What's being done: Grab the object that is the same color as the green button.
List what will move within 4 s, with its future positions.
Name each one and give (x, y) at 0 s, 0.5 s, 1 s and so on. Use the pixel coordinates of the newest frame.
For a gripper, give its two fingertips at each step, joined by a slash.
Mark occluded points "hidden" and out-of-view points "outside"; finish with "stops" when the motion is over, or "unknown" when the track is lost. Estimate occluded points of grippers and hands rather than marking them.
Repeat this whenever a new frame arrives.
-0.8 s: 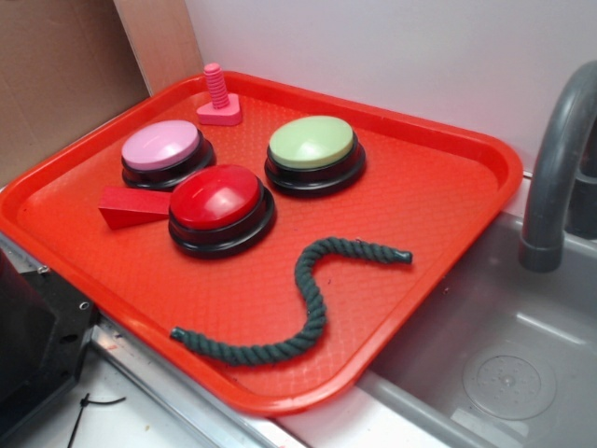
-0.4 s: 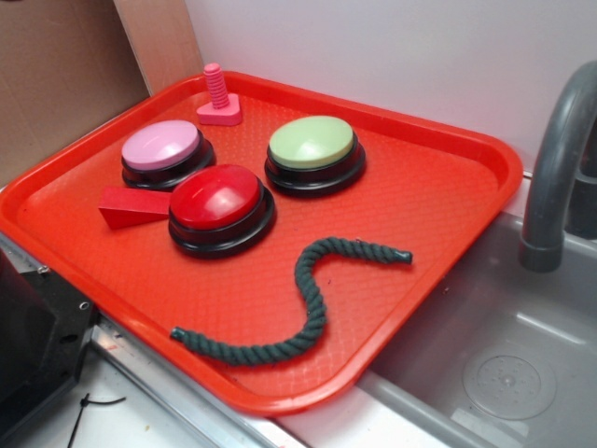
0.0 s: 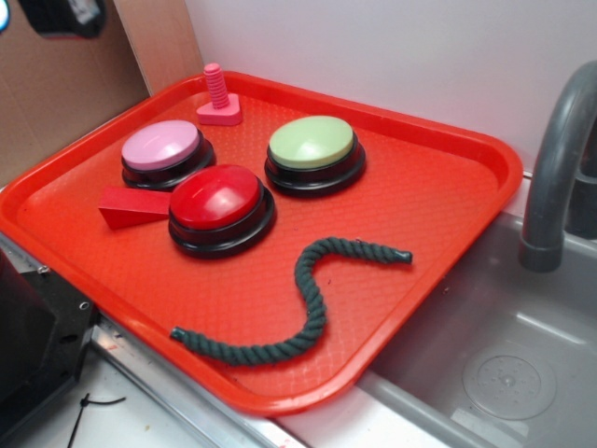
dark green rope: (310, 299) (310, 299) (310, 299) (310, 299) (305, 297) (299, 294) (293, 291) (211, 198) (162, 142)
robot's right gripper: (22, 40)/(98, 42) (134, 143)/(226, 118) (236, 234)/(323, 210) (291, 291)/(376, 279) (312, 301)/(382, 291) (324, 296)/(362, 291) (309, 275)/(334, 274) (242, 178)/(265, 181) (155, 98)/(174, 103)

